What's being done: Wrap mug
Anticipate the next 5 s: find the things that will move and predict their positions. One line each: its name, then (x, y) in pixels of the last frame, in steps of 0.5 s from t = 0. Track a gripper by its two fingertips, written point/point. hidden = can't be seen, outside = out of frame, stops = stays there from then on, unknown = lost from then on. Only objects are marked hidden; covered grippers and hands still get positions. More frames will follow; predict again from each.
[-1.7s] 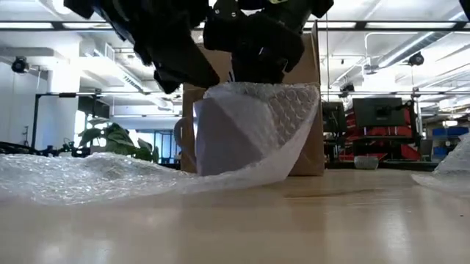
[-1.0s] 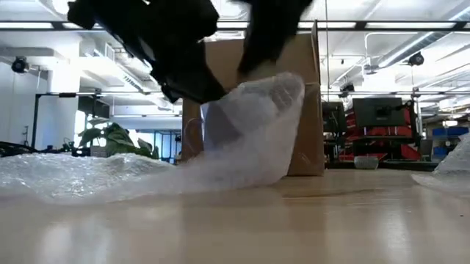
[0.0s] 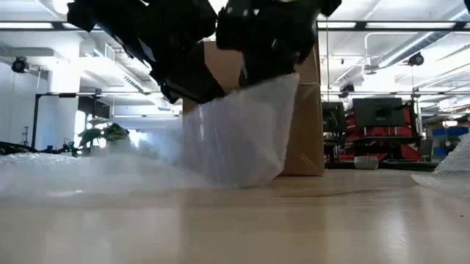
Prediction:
left gripper: (228, 100)/(220, 104) (229, 100)/(221, 104) (229, 99)/(222, 103) (230, 98)/(222, 103) (228, 98)/(222, 103) (228, 98)/(221, 103) (229, 98)/(221, 103) (229, 98)/(222, 103) (229, 98)/(222, 102) (228, 93)/(221, 97) (213, 82)/(207, 85)
right gripper: (248, 106)/(257, 107) (236, 93)/(244, 94) (225, 80)/(232, 81) (238, 109)/(248, 110) (237, 78)/(245, 81) (248, 110)/(257, 111) (238, 110)/(248, 111) (236, 97)/(246, 98) (240, 110)/(249, 111) (247, 85)/(257, 87) (274, 80)/(281, 83)

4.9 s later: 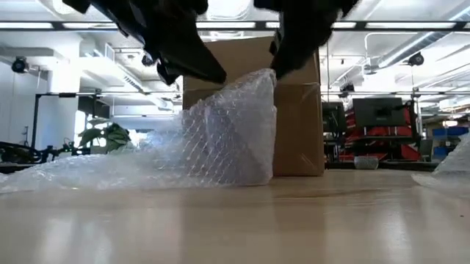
lavender mug: (236, 143) (236, 143) (236, 143) (236, 143) (235, 143) (233, 142) (233, 142) (241, 141) (251, 137) (257, 135) (257, 137)
clear bubble wrap sheet: (168, 150) (168, 150) (168, 150) (165, 149) (163, 144) (185, 131) (204, 132) (216, 133) (220, 131) (224, 130) (227, 131)
left gripper: (225, 78)/(220, 81) (161, 98)/(155, 102) (114, 130)/(107, 132) (105, 156)/(97, 156) (129, 135)/(120, 138) (194, 87)/(187, 91) (227, 89)/(219, 92) (229, 103)/(220, 106) (223, 104)/(214, 107) (219, 101)/(209, 104) (226, 73)/(219, 86)
right gripper: (271, 76)/(278, 79) (286, 93)/(293, 97) (293, 109)/(299, 113) (284, 130)/(290, 135) (272, 156)/(277, 161) (263, 152)/(268, 157) (260, 151)/(265, 157) (257, 140)/(263, 145) (244, 111)/(253, 118) (237, 93)/(247, 101) (242, 95)/(253, 103)

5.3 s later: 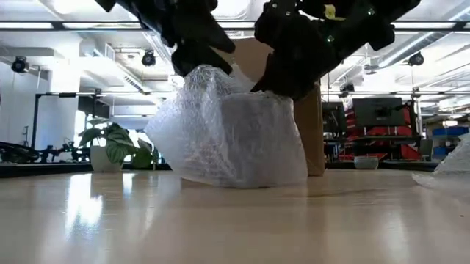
lavender mug: (256, 140) (257, 140) (259, 140) (275, 140) (288, 139) stops
clear bubble wrap sheet: (228, 133) (228, 132) (234, 129) (255, 127) (269, 125) (273, 123) (267, 128) (269, 124) (270, 121) (270, 122) (272, 127)
left gripper: (234, 50)/(231, 73) (183, 78)/(178, 87) (180, 92)/(159, 101) (219, 95)/(198, 106) (242, 94)/(229, 101) (248, 88)/(237, 95) (248, 87)/(237, 95) (246, 87)/(235, 94) (244, 87)/(233, 94) (246, 65)/(237, 71) (222, 115)/(209, 120)
right gripper: (248, 97)/(260, 105) (252, 98)/(264, 106) (255, 99)/(266, 106) (272, 106)/(282, 109) (289, 111)/(299, 112) (300, 111)/(310, 112) (291, 90)/(300, 92) (295, 100)/(305, 101) (300, 109)/(310, 110) stops

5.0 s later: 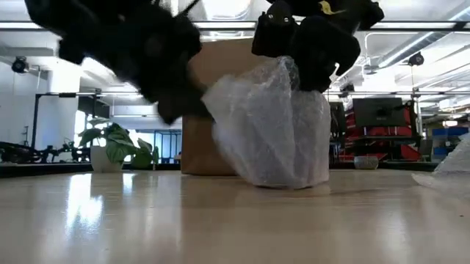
clear bubble wrap sheet: (272, 127) (289, 131) (287, 133) (284, 134) stops
left gripper: (222, 115)/(209, 120) (289, 100)/(280, 105) (270, 95)/(262, 99) (250, 89)/(244, 94) (267, 81)/(259, 88) (266, 98)/(256, 106) stops
right gripper: (299, 110)/(309, 111) (295, 112)/(305, 113) (289, 115)/(299, 116) (283, 117)/(293, 118) (285, 117)/(295, 119) (280, 101)/(292, 102) (265, 93)/(279, 94) (285, 105)/(295, 106) (264, 72)/(274, 74) (274, 82)/(284, 84) (276, 83)/(285, 84)

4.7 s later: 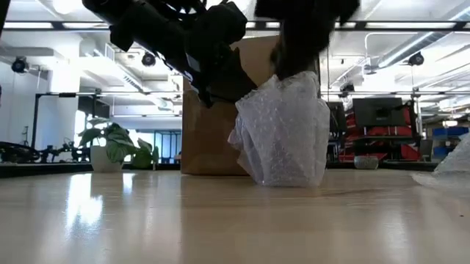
lavender mug: (288, 141) (287, 141) (287, 141) (286, 141) (288, 141) (286, 141) (294, 141) (291, 140) (285, 141) (281, 141) (278, 141)
clear bubble wrap sheet: (281, 132) (281, 132) (280, 131) (280, 131) (281, 131) (280, 131) (287, 131) (284, 131) (276, 132) (270, 133) (269, 134)
left gripper: (264, 98)/(254, 106) (263, 98)/(253, 106) (262, 98)/(253, 106) (262, 98)/(253, 106) (236, 77)/(231, 83) (276, 81)/(267, 87) (279, 91)/(266, 103) (271, 100)/(259, 111) (252, 112)/(241, 120) (237, 120)/(226, 126) (238, 110)/(228, 116)
right gripper: (278, 87)/(288, 87) (275, 80)/(284, 81) (272, 73)/(280, 76) (286, 106)/(297, 107) (286, 112)/(297, 114) (283, 111)/(295, 113) (295, 107)/(307, 108) (297, 99)/(311, 100) (290, 108)/(304, 108) (283, 114)/(298, 115) (279, 114)/(293, 114)

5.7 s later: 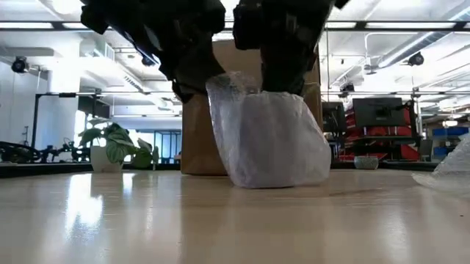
lavender mug: (275, 140) (271, 140) (266, 140) (264, 140) (263, 140) (262, 140) (261, 140) (260, 140) (261, 140) stops
clear bubble wrap sheet: (267, 135) (265, 136) (262, 138) (261, 138) (260, 138) (257, 137) (255, 136) stops
left gripper: (239, 95)/(230, 102) (245, 96)/(231, 103) (253, 97)/(233, 106) (255, 98)/(234, 106) (254, 98)/(232, 106) (250, 96)/(229, 105) (247, 94)/(225, 103) (243, 92)/(220, 101) (238, 80)/(221, 88) (233, 68)/(221, 75) (228, 56)/(222, 62)
right gripper: (273, 113)/(286, 113) (280, 102)/(291, 103) (293, 114)/(304, 114) (272, 82)/(280, 84) (270, 101)/(279, 103) (269, 109)/(280, 110) (268, 109)/(279, 111) (267, 110)/(278, 111) (266, 111)/(277, 112) stops

